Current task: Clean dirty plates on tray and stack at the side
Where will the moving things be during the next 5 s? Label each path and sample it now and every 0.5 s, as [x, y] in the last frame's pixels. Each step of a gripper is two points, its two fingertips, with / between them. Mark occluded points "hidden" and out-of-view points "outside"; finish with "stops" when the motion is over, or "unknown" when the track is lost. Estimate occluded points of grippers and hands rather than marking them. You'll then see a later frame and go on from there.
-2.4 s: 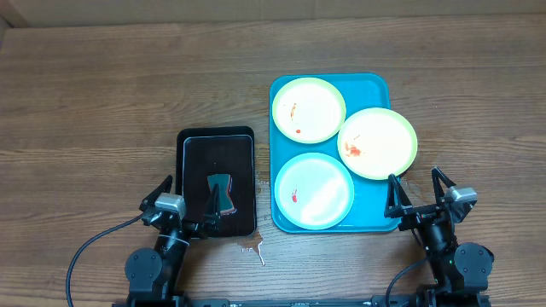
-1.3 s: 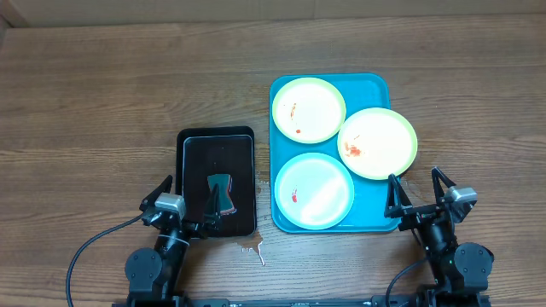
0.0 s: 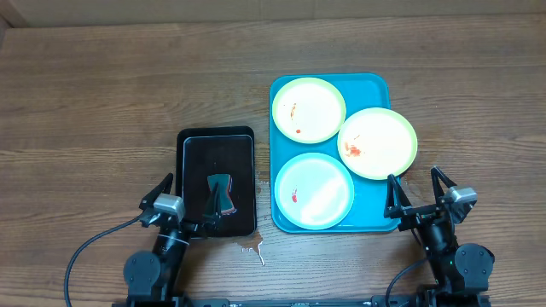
green and orange sponge: [221, 194] [221, 194] [221, 194] [221, 194] [221, 194] [221, 195] [222, 195] [223, 186] [226, 172] [229, 157] [286, 150]
robot's left gripper: [172, 175]/[216, 184] [170, 173]/[215, 184] [162, 136]/[209, 137] [173, 128]/[217, 123] [184, 152]/[223, 146] [210, 190]/[229, 185] [219, 193]/[220, 192] [222, 192]/[227, 191] [223, 178]/[223, 178] [230, 151]/[230, 151] [291, 136]/[291, 136]
robot's right gripper: [392, 177]/[437, 169] [391, 179]/[437, 165] [397, 143]/[448, 136] [379, 141]/[421, 145] [356, 171]/[398, 175] [361, 167]/[400, 171] [367, 176]/[400, 179] [364, 175]/[397, 179] [359, 179]/[388, 182] [355, 192]/[361, 192] [362, 190]/[363, 190]

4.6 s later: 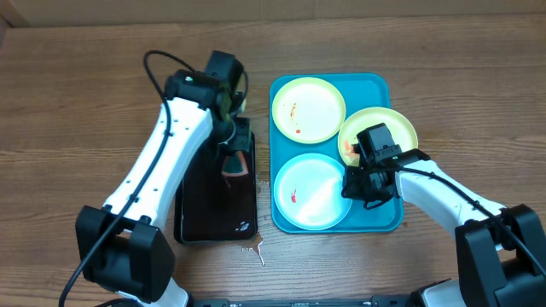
light blue plate: [313, 192] [314, 185] [314, 185] [314, 184] [314, 183] [314, 183] [314, 183] [318, 185] [322, 188] [274, 170] [245, 158]
green and orange sponge: [235, 157] [299, 148] [299, 185] [312, 186] [318, 187] [295, 181] [265, 156] [244, 168] [225, 191] [225, 190] hidden
robot's left gripper: [236, 150]/[236, 150] [304, 145]/[304, 145] [300, 182]/[300, 182] [290, 178]/[290, 178] [322, 192]/[322, 192] [281, 183]/[282, 184] [278, 151]/[278, 151] [226, 166]/[226, 166] [207, 186]/[235, 180] [161, 138]/[195, 120] [131, 140]/[170, 113]
robot's right gripper: [361, 191]/[362, 191] [362, 190]/[363, 190] [363, 190]/[363, 190] [363, 190]/[363, 190] [363, 190]/[363, 190] [363, 190]/[363, 190] [363, 191]/[364, 191] [364, 191]/[364, 191] [372, 195]/[372, 196] [331, 153]/[331, 153] [294, 153]/[294, 153]

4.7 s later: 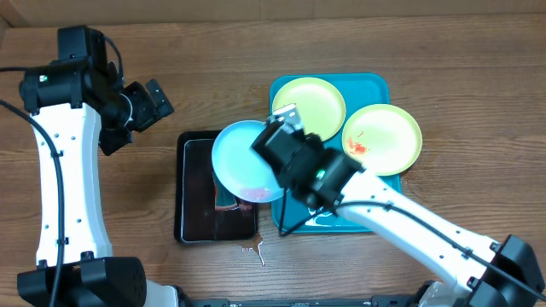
light blue plate: [252, 161] [240, 154] [237, 141] [236, 142] [233, 146] [233, 141] [334, 126] [450, 110] [470, 136] [458, 155] [456, 156]
robot's right gripper: [303, 153]/[303, 153] [287, 152]/[287, 152] [285, 141]/[285, 141] [282, 144]/[282, 144] [278, 147]/[278, 147] [279, 142]/[279, 142] [309, 131]/[309, 131] [502, 114]/[502, 114] [509, 173]/[509, 173] [469, 171]/[484, 183] [428, 125]/[456, 134]

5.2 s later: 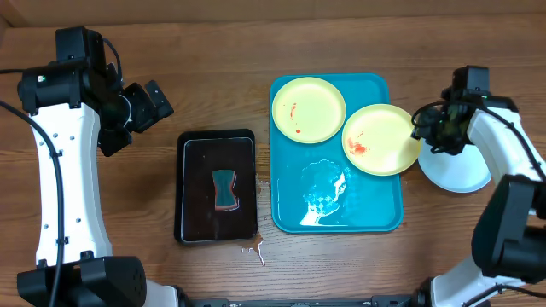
light blue plate: [456, 156] [456, 162] [456, 167] stops
yellow plate: [382, 140] [370, 148] [357, 156] [346, 170] [341, 177] [341, 177] [341, 177] [341, 177] [341, 177] [327, 179] [323, 179]
green and orange sponge: [225, 190] [225, 190] [225, 190] [225, 190] [225, 190] [225, 190] [224, 188] [221, 168] [221, 148] [234, 141] [281, 160]
robot's left gripper: [132, 140]/[170, 112] [132, 140]/[170, 112] [132, 140]/[170, 112] [134, 138]/[171, 107] [190, 150]/[228, 140] [215, 189]/[230, 185] [223, 194]/[224, 194] [220, 162]/[220, 162] [221, 146]/[221, 146] [229, 141]/[230, 141] [309, 158]/[309, 158]
robot's right gripper: [423, 134]/[444, 141] [428, 150]/[428, 150] [427, 154]/[427, 155] [385, 193]/[385, 193] [385, 177]/[397, 179] [386, 176]/[397, 177] [395, 174]/[406, 177] [384, 175]/[396, 178] [384, 178]/[394, 179] [373, 185]/[373, 185] [373, 183]/[373, 183]

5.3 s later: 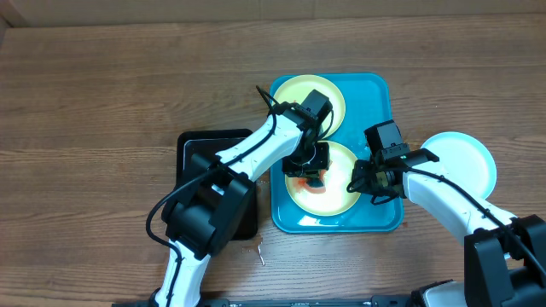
yellow plate: [323, 178] [323, 178] [323, 178] [323, 178] [323, 178] [323, 179] [323, 179] [322, 179] [325, 181] [325, 169] [290, 153]
green and orange sponge: [313, 176] [317, 180] [320, 185] [321, 188] [318, 188] [315, 188] [302, 184] [254, 157] [227, 166] [225, 190] [224, 189]
robot's left gripper: [316, 176]/[317, 176] [290, 176]/[290, 176] [329, 177]/[329, 177] [303, 184]/[303, 184] [293, 170]/[293, 170] [328, 181]/[328, 181] [301, 189]/[301, 189] [266, 146]/[266, 146] [217, 179]/[219, 179] [206, 175]/[228, 169] [116, 123]/[157, 97]
robot's right gripper: [373, 183]/[373, 183] [372, 184]/[372, 184] [373, 184]/[373, 184] [373, 184]/[373, 184] [371, 186]/[371, 186] [374, 187]/[374, 187] [372, 187]/[372, 187] [372, 187]/[372, 187] [372, 187]/[372, 187] [380, 177]/[380, 177] [335, 138]/[335, 137]

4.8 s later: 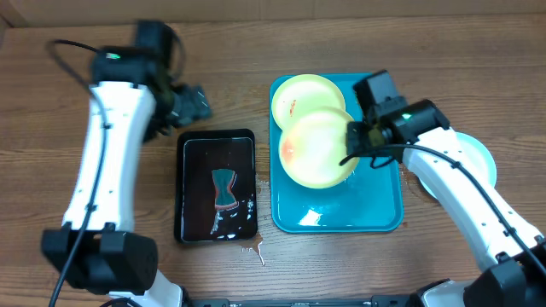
yellow plate: [320, 148] [245, 160] [236, 160] [236, 153] [236, 148] [236, 147] [298, 150] [376, 155] [455, 159] [456, 166] [456, 169]
robot's left gripper: [156, 133]/[199, 113] [103, 128]/[143, 99] stops
robot's right gripper: [366, 145]/[366, 145] [293, 150]/[293, 150] [280, 154]/[280, 154] [265, 154]/[265, 154] [268, 149]/[268, 149] [267, 149]/[267, 148] [308, 129]/[308, 129] [457, 111]/[457, 111] [489, 193]/[489, 193] [487, 172]/[500, 188] [358, 110]/[382, 107]

